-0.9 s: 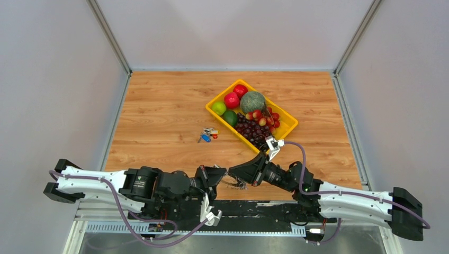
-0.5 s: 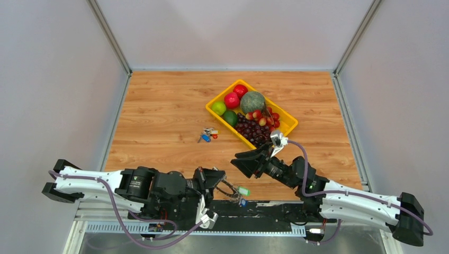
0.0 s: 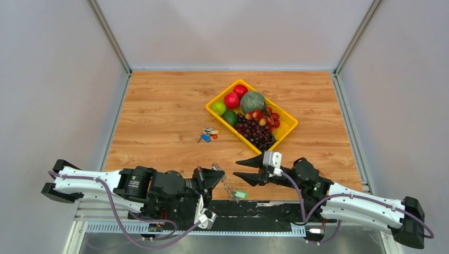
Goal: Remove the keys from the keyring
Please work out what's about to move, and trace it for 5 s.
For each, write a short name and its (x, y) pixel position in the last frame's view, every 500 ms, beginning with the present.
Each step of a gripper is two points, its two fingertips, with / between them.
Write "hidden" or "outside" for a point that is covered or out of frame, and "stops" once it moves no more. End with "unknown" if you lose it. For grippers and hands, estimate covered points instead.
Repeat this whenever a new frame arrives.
large metal keyring with green and blue tags: (226, 184) (226, 187) (224, 187) (220, 184) (224, 185) (224, 185) (234, 166) (268, 143) (265, 152) (255, 155) (240, 176)
robot's left gripper: (224, 174)/(224, 174) (224, 175)/(224, 175) (224, 175)/(224, 175) (223, 175)/(223, 175) (223, 174)/(223, 174) (223, 172)/(223, 172) (231, 184)/(231, 184) (212, 136)/(213, 136) (205, 132)/(205, 132) (204, 133)/(213, 132) (177, 122)/(195, 117)
robot's right gripper: (233, 173)/(235, 163) (226, 180)/(227, 172) (224, 180)/(225, 173) (221, 179)/(222, 175) (221, 175)/(221, 175) (222, 171)/(222, 171) (233, 158)/(233, 158) (270, 137)/(270, 137) (276, 138)/(276, 138) (259, 148)/(259, 148) (239, 153)/(241, 152)

